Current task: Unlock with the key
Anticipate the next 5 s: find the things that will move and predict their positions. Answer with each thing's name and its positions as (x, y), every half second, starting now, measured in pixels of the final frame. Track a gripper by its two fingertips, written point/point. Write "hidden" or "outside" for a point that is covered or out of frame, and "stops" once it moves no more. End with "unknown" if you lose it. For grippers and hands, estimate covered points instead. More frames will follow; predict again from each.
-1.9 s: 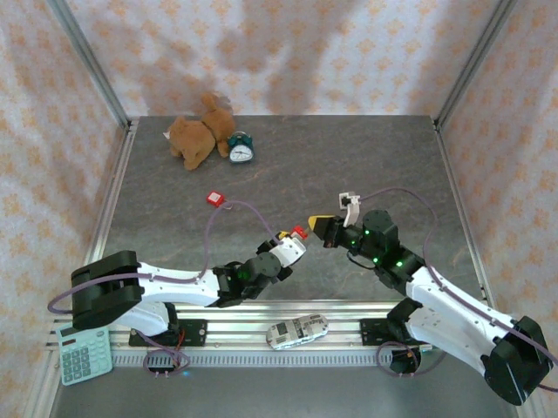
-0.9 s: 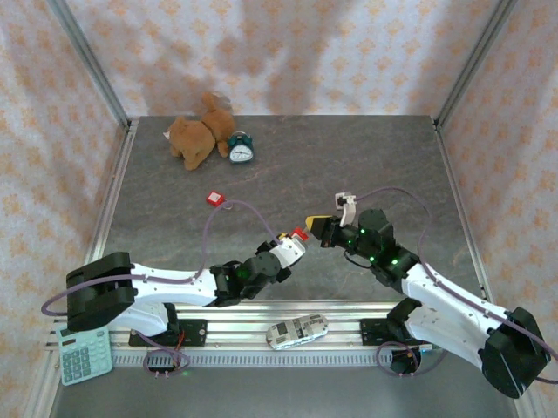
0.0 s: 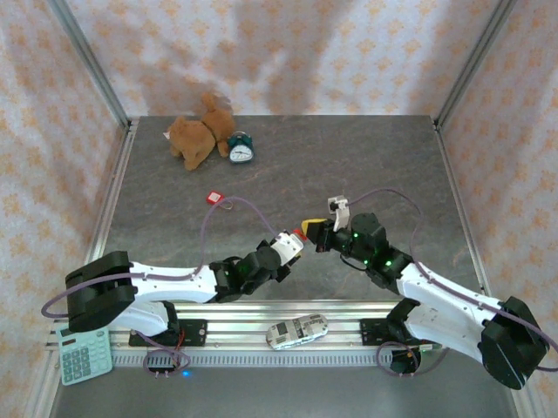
small metal key: hidden hidden hidden hidden hidden hidden hidden (303, 218) (306, 215) (308, 213) (313, 240)

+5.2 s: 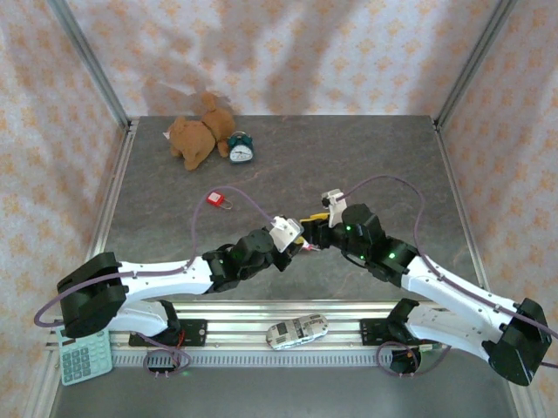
red padlock: (305, 244) (297, 235) (298, 235) (298, 235) (298, 236) (297, 236) (297, 237) (295, 237) (293, 228) (293, 219) (297, 230)
small metal key: (315, 249) hidden (283, 228) hidden hidden hidden hidden hidden hidden hidden (308, 226)
robot's left gripper: (296, 232)/(301, 237) (283, 223)/(294, 232) (250, 215)/(266, 219) (241, 218)/(259, 220) (280, 201)/(299, 208) (291, 218)/(309, 229) (287, 229)/(304, 237) (291, 234)/(300, 238) (279, 230)/(288, 235) (286, 236)/(294, 243) (291, 233)/(298, 241)
robot's right gripper: (301, 222)/(311, 218) (313, 213)/(328, 211) (319, 230)/(325, 229) (303, 245)/(307, 244) (342, 213)/(354, 215) (346, 219)/(364, 223) (347, 215)/(365, 219) (347, 216)/(365, 221) (338, 219)/(354, 222) (322, 202)/(332, 204) (303, 209)/(310, 210)

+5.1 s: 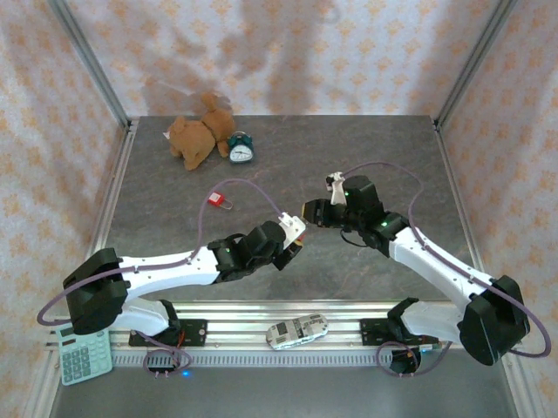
red padlock: (298, 233) (299, 233) (299, 233) (298, 234) (298, 234) (299, 233) (300, 228) (302, 225) (305, 221) (305, 224) (305, 226)
small metal key: (308, 226) (309, 225) hidden hidden hidden hidden (310, 223) (313, 221) (317, 218) (319, 223) (320, 225)
robot's left gripper: (291, 234)/(298, 241) (291, 234)/(298, 241) (291, 234)/(298, 241) (290, 235)/(297, 243) (290, 236)/(298, 243) (291, 230)/(299, 238) (292, 228)/(299, 235) (288, 227)/(296, 235) (294, 216)/(300, 224) (303, 223)/(303, 229) (301, 222)/(302, 227)
robot's right gripper: (303, 210)/(309, 210) (305, 207)/(311, 207) (301, 215)/(304, 215) (300, 217)/(300, 217) (298, 222)/(298, 222) (300, 221)/(306, 221) (313, 195)/(324, 196) (308, 211)/(319, 212) (336, 193)/(349, 196) (333, 213)/(345, 215) (326, 226)/(337, 228)

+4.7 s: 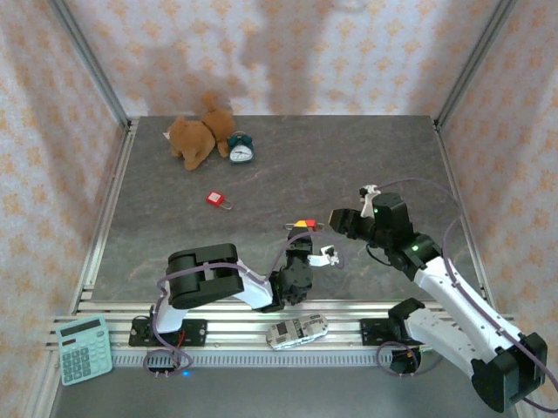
robot's right gripper: (332, 215)/(344, 217) (325, 226)/(337, 228) (324, 228)/(336, 229) (321, 229)/(333, 230) (322, 225)/(334, 226) (321, 220)/(337, 223) (312, 219)/(324, 226) (311, 218)/(319, 226) (311, 220)/(320, 228) (312, 219)/(316, 224) (313, 220)/(317, 224)

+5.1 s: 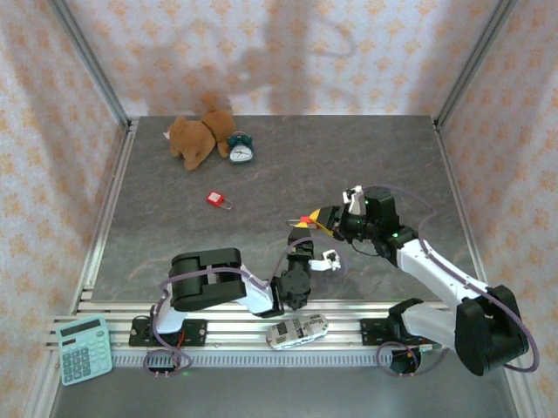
robot's left gripper: (303, 224)/(305, 234) (290, 217)/(299, 230) (280, 211)/(292, 231) (296, 222)/(303, 241) (299, 221)/(305, 235) (302, 227)/(305, 234) stops

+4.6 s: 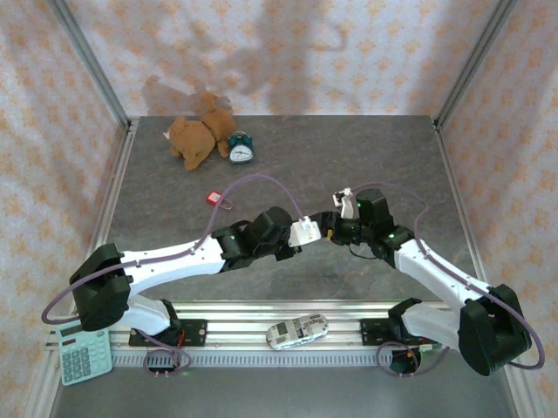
red padlock: (308, 227) (309, 228) (309, 229) (310, 229) (310, 229) (310, 228) (310, 228) (310, 228) (311, 229) (312, 226) (316, 216)
robot's left gripper: (303, 229)/(304, 232) (303, 229)/(304, 232) (300, 220)/(306, 236) (288, 221)/(293, 236) (293, 223)/(296, 232) (295, 229)/(295, 229) (286, 220)/(291, 231) (296, 219)/(303, 238) (306, 224)/(310, 234) (307, 225)/(309, 230) (309, 215)/(311, 219)
robot's right gripper: (305, 225)/(315, 230) (305, 225)/(313, 229) (308, 224)/(313, 227) (312, 226)/(318, 229) (312, 225)/(318, 228) (315, 223)/(321, 226) (318, 222)/(324, 225) (314, 224)/(320, 227) (311, 225)/(317, 228) (311, 223)/(320, 227) (336, 201)/(348, 211)

